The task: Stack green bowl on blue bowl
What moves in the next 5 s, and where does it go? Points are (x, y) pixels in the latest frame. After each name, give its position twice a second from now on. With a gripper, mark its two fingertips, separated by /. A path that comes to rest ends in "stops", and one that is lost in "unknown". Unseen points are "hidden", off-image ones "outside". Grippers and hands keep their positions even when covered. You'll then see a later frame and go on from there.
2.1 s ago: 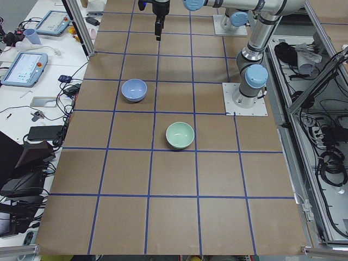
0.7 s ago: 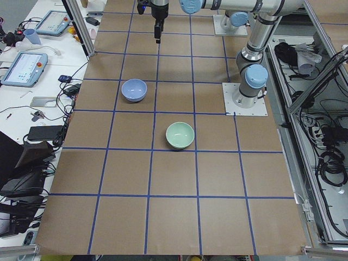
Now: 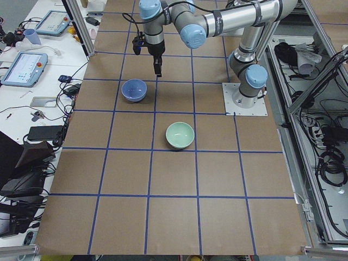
green bowl: (180, 135) (180, 135) (180, 135) (180, 135) (180, 135) (180, 135) (180, 135) (181, 135) (182, 134) (179, 128) (173, 117)
robot's left gripper: (160, 76)/(160, 63) (163, 104)/(163, 88) (170, 126)/(171, 109) (177, 144)/(178, 127) (180, 153)/(180, 137) (182, 155)/(183, 140) (183, 154)/(184, 140) (183, 150)/(183, 144) (181, 147)/(182, 146) (180, 142)/(180, 141) (173, 134)/(173, 132)

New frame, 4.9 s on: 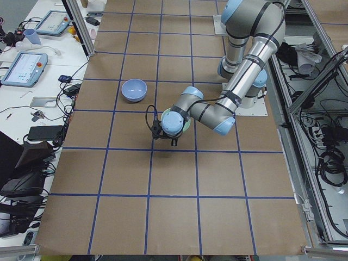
green bowl: (176, 120) (163, 105) (150, 89) (140, 79) (134, 75) (132, 78) (132, 80) (133, 81) (133, 82) (134, 86) (134, 89)
robot's left gripper: (176, 136)/(176, 135) (161, 120)/(161, 119) (149, 101)/(149, 100) (142, 90)/(141, 89) (137, 87)/(137, 86) (135, 91)/(135, 90) (136, 94)/(136, 93) (137, 94)/(137, 93) (137, 94)/(137, 93) (137, 96)/(136, 93) (137, 95)/(135, 82)

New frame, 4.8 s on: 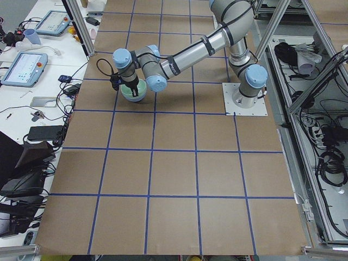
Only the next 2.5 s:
robot's left gripper: (137, 98)/(135, 89) (139, 87)/(137, 74) (149, 59)/(150, 48) (160, 46)/(160, 35) (161, 42)/(163, 31) (161, 41)/(163, 30)

